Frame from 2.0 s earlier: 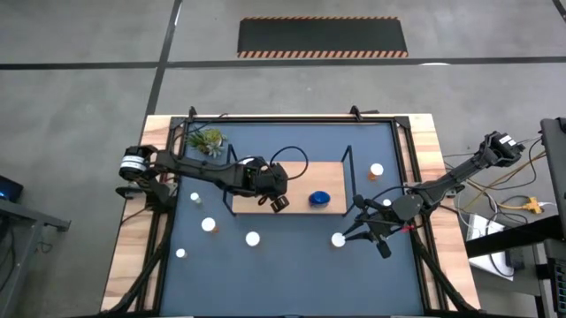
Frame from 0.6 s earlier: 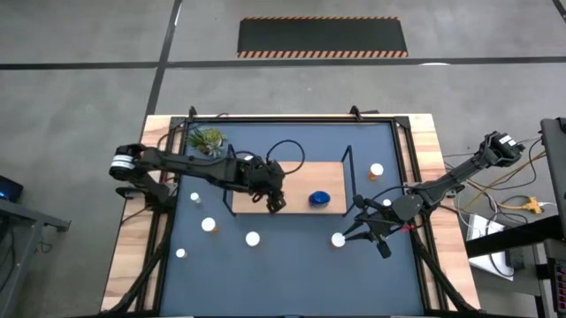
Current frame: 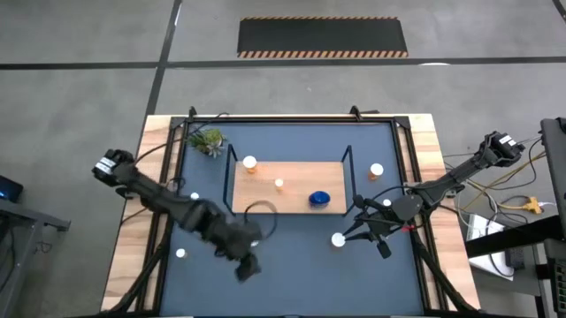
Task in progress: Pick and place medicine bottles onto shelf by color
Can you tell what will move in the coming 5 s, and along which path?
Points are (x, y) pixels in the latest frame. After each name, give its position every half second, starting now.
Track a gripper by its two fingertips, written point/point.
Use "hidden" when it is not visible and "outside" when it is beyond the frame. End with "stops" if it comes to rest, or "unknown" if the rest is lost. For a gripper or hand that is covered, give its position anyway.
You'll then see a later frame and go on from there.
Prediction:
large orange pill bottle: hidden (210, 226) hidden hidden hidden hidden (256, 266) hidden hidden hidden hidden
robot's left gripper: (253, 257)/(259, 270) (201, 236)/(214, 245) (197, 224)/(210, 233) (203, 220)/(215, 229) (203, 221)/(216, 229) (207, 228)/(216, 234) (253, 256)/(256, 268) (263, 191)/(269, 201) (250, 180)/(258, 188) (250, 190)/(257, 198) (249, 190)/(256, 199)

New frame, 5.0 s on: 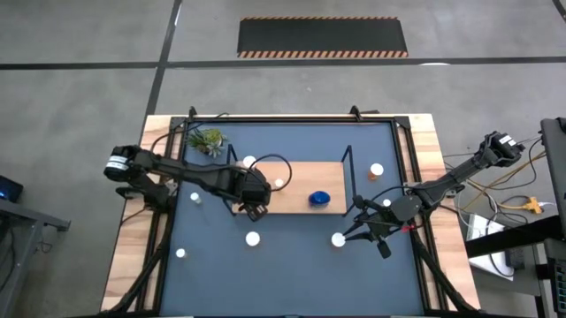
robot's left gripper: (249, 190)/(256, 199) (252, 179)/(258, 188) (250, 181)/(257, 190) (254, 182)/(262, 194) (272, 194)/(271, 199) (256, 191)/(256, 191) (254, 187)/(254, 187) (250, 187)/(250, 187) (251, 187)/(251, 187) (267, 191)/(267, 191) (267, 245)/(267, 245)

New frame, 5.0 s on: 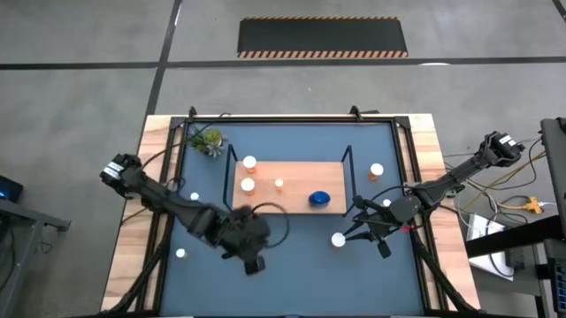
large orange pill bottle: hidden (253, 239) (253, 239) (253, 239) (253, 239) (253, 239) (253, 239) (255, 241) (260, 244) (271, 234) (273, 219)
robot's left gripper: (267, 245)/(267, 245) (242, 276)/(242, 276) (241, 275)/(241, 275) (249, 262)/(249, 264) (251, 245)/(257, 262) (250, 232)/(257, 250) (250, 229)/(257, 246) (252, 232)/(258, 246) (260, 238)/(265, 249) (272, 226)/(277, 238) (272, 209)/(279, 219)

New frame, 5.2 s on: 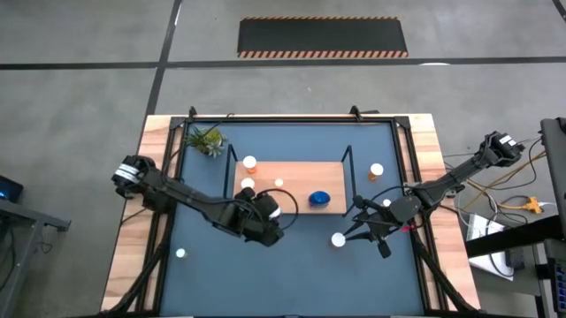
large orange pill bottle: (273, 213) hidden hidden hidden hidden hidden hidden hidden hidden (242, 203) (242, 203)
robot's left gripper: (271, 205)/(278, 214) (254, 199)/(261, 208) (255, 199)/(264, 209) (262, 196)/(271, 211) (260, 206)/(261, 208) (254, 203)/(254, 204) (245, 201)/(246, 201) (242, 200)/(242, 201) (252, 192)/(252, 193) (245, 179)/(246, 180) (242, 180)/(243, 181)

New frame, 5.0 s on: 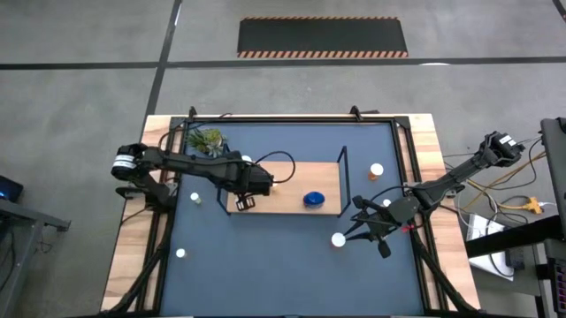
robot's left gripper: (242, 180)/(243, 181) (244, 178)/(244, 179) (245, 178)/(245, 178) (254, 182)/(255, 182) (271, 202)/(271, 203) (264, 194)/(263, 195) (247, 181)/(247, 182) (233, 175)/(234, 176) stops
robot's right gripper: (345, 240)/(344, 237) (345, 240)/(344, 237) (345, 240)/(344, 237) (345, 240)/(344, 237) (342, 235)/(341, 232) (316, 215)/(316, 212) (276, 187)/(276, 184) (254, 178)/(255, 177) (270, 180)/(270, 179) (320, 159)/(321, 158) (359, 141)/(360, 141)

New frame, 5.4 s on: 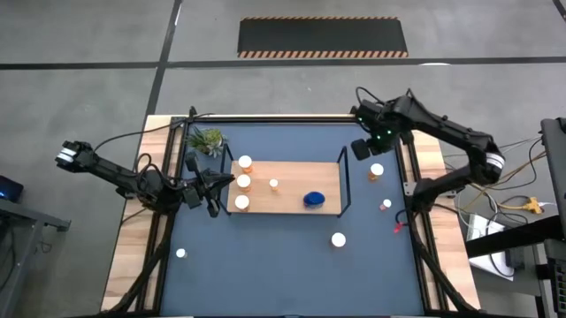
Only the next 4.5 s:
large orange pill bottle: (376, 172) (376, 172) (376, 172) (376, 163) (376, 148) (376, 133) (335, 126) hidden (294, 163) (294, 164)
robot's right gripper: (372, 151)/(373, 150) (376, 161)/(380, 160) (370, 166)/(384, 164) (366, 167)/(381, 166) (368, 166)/(378, 165) (368, 131)/(379, 130) (336, 119)/(346, 115) (297, 140)/(306, 132) (289, 161)/(295, 153) (288, 171)/(293, 162)

